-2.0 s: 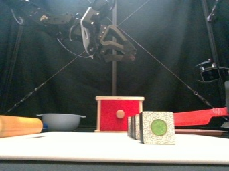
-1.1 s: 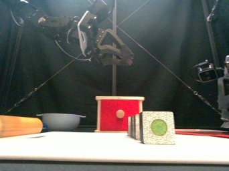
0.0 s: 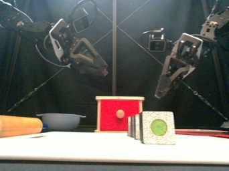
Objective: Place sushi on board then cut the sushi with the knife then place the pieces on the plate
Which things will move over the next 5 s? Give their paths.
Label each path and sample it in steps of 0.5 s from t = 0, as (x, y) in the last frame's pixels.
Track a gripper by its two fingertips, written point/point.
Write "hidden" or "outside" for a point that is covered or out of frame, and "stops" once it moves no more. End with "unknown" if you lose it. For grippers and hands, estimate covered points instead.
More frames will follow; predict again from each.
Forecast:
sushi piece with red dot: (138, 126) (138, 126) (138, 126) (138, 126) (138, 126) (139, 120) (143, 105) (170, 101) (168, 115) hidden hidden
robot's left gripper: (98, 75)/(96, 67) (94, 80)/(91, 73) (91, 84)/(87, 77) (91, 84)/(87, 77) (90, 84)/(86, 78) (90, 85)/(86, 78) stops
robot's right gripper: (161, 83)/(156, 94) (143, 91)/(140, 100) (133, 98)/(131, 106) (134, 104)/(132, 111) (134, 110)/(133, 116) (134, 111)/(133, 116) (139, 93)/(138, 99) (165, 92)/(165, 97) (164, 109)/(166, 111) (157, 120)/(161, 122) (155, 108)/(159, 112)

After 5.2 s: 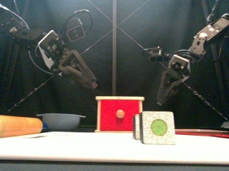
sushi piece with red dot: (144, 127) (144, 127) (144, 127) (142, 127) (140, 126) (139, 126) (137, 126) (138, 117) (144, 107) (159, 100) (175, 105)
sushi piece with green dot: (147, 127) (147, 127) (147, 127) (145, 127) (143, 127) (142, 127) (140, 127) (144, 123) (150, 116) (164, 108) (178, 113)
robot's left gripper: (88, 87)/(84, 80) (88, 87)/(84, 81) (88, 87)/(84, 81) (87, 88)/(83, 81) (86, 89)/(82, 83) (86, 89)/(82, 83) (85, 90)/(80, 84) (84, 90)/(80, 84) stops
robot's right gripper: (157, 96)/(157, 102) (158, 88)/(151, 97) (160, 94)/(148, 103) (156, 106)/(145, 113) (153, 110)/(144, 115) (150, 110)/(143, 114) (146, 109)/(140, 114) (143, 100)/(139, 105) (148, 91)/(144, 98) (163, 88)/(160, 95) (177, 96)/(178, 100)

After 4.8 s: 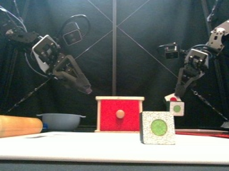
sushi piece with red dot: (172, 100) (179, 113) (182, 124) (182, 126) stops
sushi piece with green dot: (176, 109) (182, 120) (180, 126) stops
sushi piece with green dot: (157, 128) (157, 128) (157, 128) (157, 128) (157, 128) (157, 128) (157, 128) (157, 128) (166, 113) (176, 104) (185, 112)
robot's left gripper: (83, 91)/(79, 86) (83, 91)/(79, 86) (83, 91)/(79, 86) (83, 92)/(78, 86) (83, 92)/(78, 86) (83, 92)/(79, 86) (83, 93)/(79, 86) (82, 93)/(78, 87) (82, 94)/(78, 88) (81, 94)/(77, 88) (80, 95)/(76, 89)
robot's right gripper: (174, 93)/(173, 98) (182, 107)/(184, 110) (180, 119)/(184, 122) (175, 108)/(180, 112) (177, 74)/(172, 88) (166, 81)/(154, 97) (163, 82)/(148, 102) (164, 103)/(149, 119) (168, 104)/(159, 115) (180, 91)/(177, 100) (191, 105)/(193, 110)

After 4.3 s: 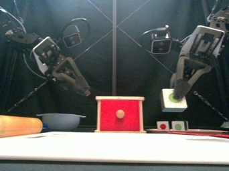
sushi piece with green dot: (173, 101) (182, 109) (191, 117) (200, 125) (201, 126) stops
robot's left gripper: (82, 93)/(78, 87) (80, 95)/(76, 89) (80, 95)/(76, 89) (80, 96)/(76, 90) (80, 94)/(76, 88) (82, 82)/(78, 75) (76, 64)/(70, 54) (67, 59)/(58, 48) (66, 60)/(56, 48) (65, 61)/(55, 50) (64, 63)/(53, 52)
robot's right gripper: (173, 91)/(168, 101) (188, 98)/(187, 104) (193, 114)/(197, 118) (193, 121)/(200, 125) (185, 105)/(191, 111) (177, 57)/(172, 72) (170, 65)/(160, 81) (158, 63)/(151, 79) (158, 62)/(150, 77) (154, 65)/(147, 78) (153, 64)/(145, 76)

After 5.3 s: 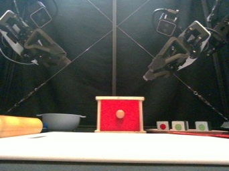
robot's left gripper: (63, 64)/(52, 53) (62, 65)/(52, 54) (62, 65)/(52, 54) (62, 65)/(51, 55) (62, 65)/(51, 55) (61, 66)/(51, 56) (61, 66)/(51, 56) (61, 66)/(50, 56) (61, 67)/(50, 56) (60, 68)/(49, 57) (60, 68)/(48, 58)
robot's right gripper: (153, 65)/(145, 77) (153, 65)/(145, 76) (150, 67)/(143, 77) (149, 66)/(143, 77) (148, 67)/(143, 78) (148, 68)/(142, 79) (147, 68)/(142, 79) (147, 70)/(142, 80) stops

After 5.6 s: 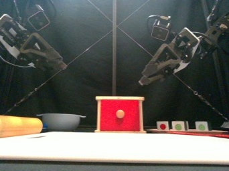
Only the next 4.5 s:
robot's left gripper: (59, 68)/(48, 58) (59, 68)/(48, 58) (59, 68)/(48, 58) (59, 68)/(48, 58) (59, 68)/(48, 58) (59, 68)/(48, 58) (60, 68)/(49, 58) (63, 71)/(52, 62) (64, 71)/(53, 62) (66, 74)/(56, 65)

